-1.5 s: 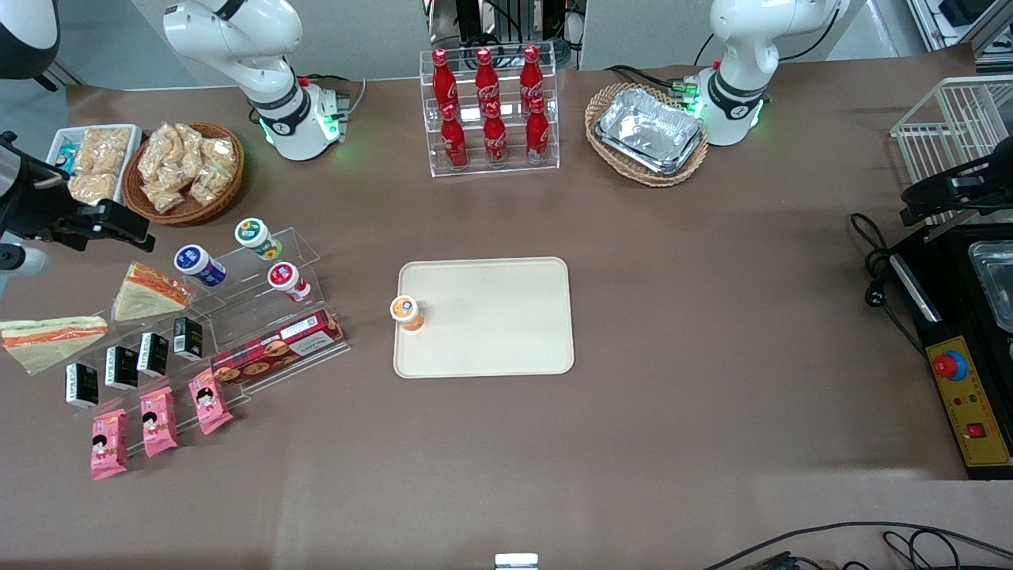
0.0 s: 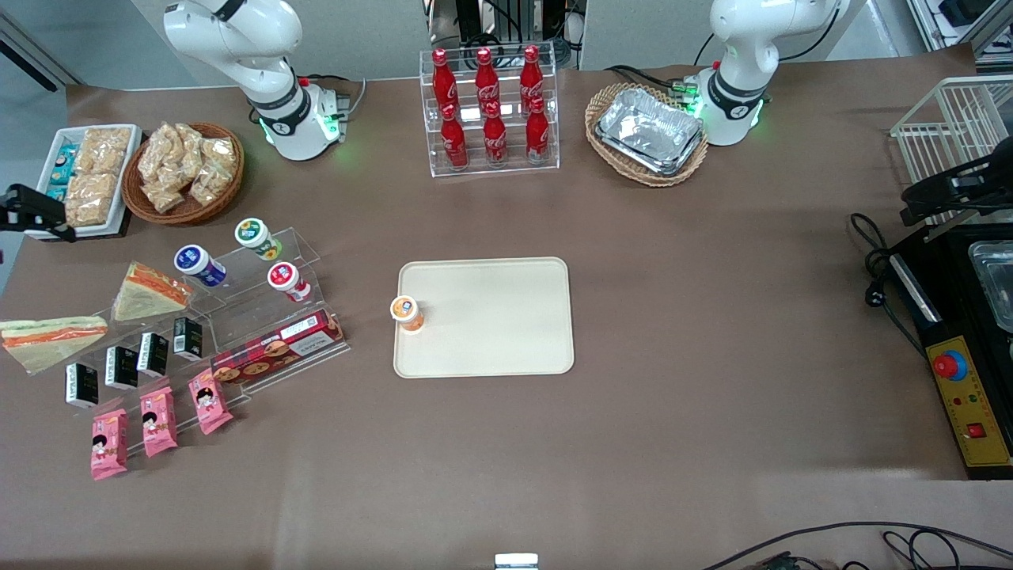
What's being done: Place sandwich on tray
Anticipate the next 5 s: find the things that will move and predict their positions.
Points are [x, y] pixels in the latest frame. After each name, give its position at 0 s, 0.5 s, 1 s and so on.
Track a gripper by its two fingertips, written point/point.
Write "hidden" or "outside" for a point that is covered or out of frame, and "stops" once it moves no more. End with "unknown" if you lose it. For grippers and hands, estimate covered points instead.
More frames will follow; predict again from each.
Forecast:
gripper: [8, 258]/[74, 238] outside/[28, 255] outside outside outside outside outside outside outside outside [2, 365]/[8, 321]

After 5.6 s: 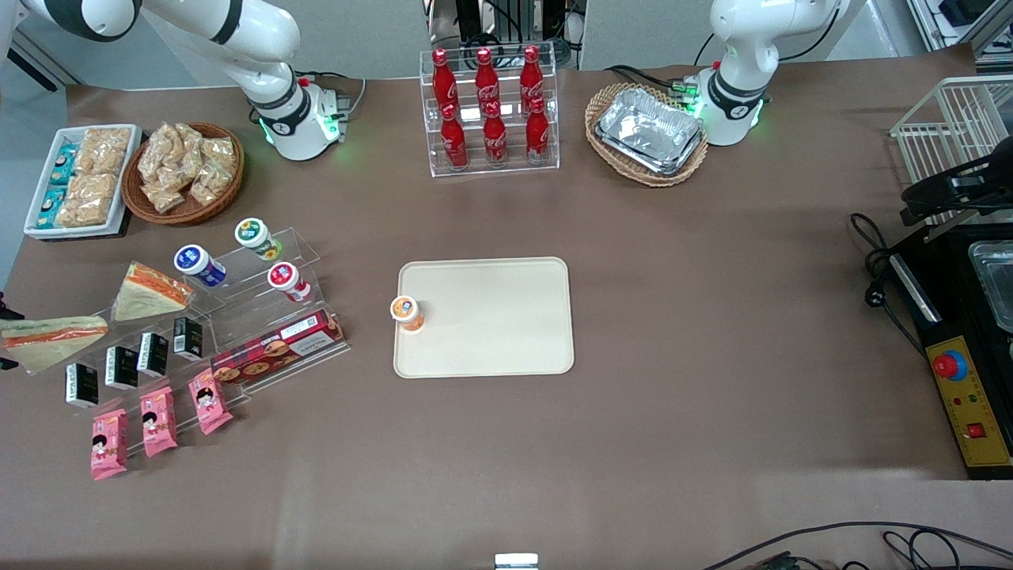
wrapped triangular sandwich: [51, 340] [51, 340] [59, 345] [59, 345] [49, 342] [53, 339] [85, 341] [120, 346] [189, 350] [263, 355] [333, 353]
gripper: [13, 365]/[18, 321] [15, 364]/[20, 327] [23, 355]/[24, 346] [24, 354]/[25, 347] [6, 348]/[7, 341] [7, 342]/[10, 335] [44, 342]/[48, 334] [79, 346]/[84, 338] [153, 353]/[158, 345] [228, 354]/[232, 347] [315, 343]/[320, 336]

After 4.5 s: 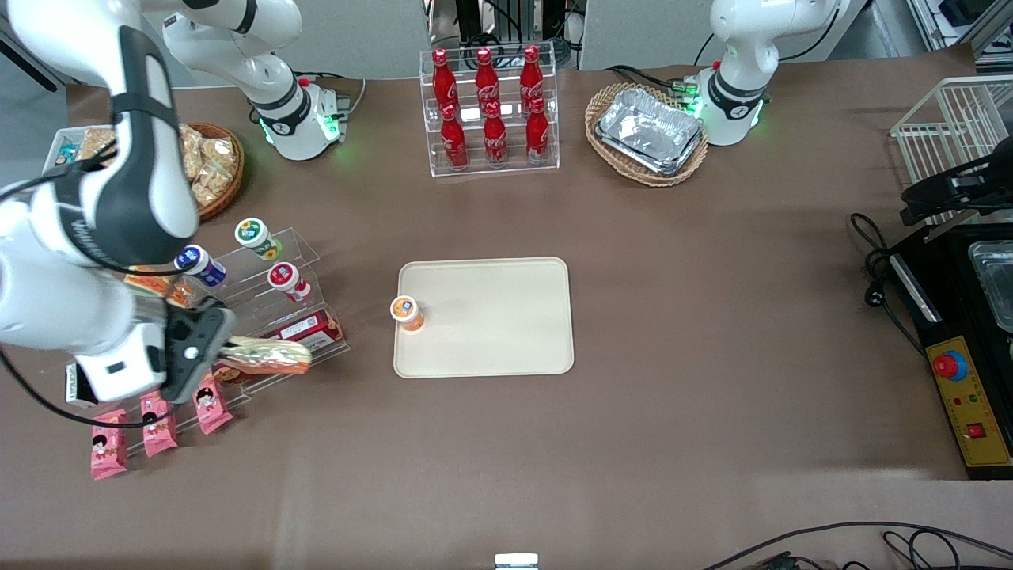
wrapped triangular sandwich: [263, 355] [333, 353] [403, 352] [473, 350] [478, 347] stops
gripper: [228, 354]/[232, 347] [315, 343]/[320, 336] [401, 346]/[405, 339] [449, 346]/[452, 339] [462, 348]/[464, 342] [462, 343]/[465, 337] [467, 344]/[470, 337] [463, 356]/[477, 322] [463, 359]/[479, 319] [458, 349]/[476, 307] [413, 337]/[439, 291]

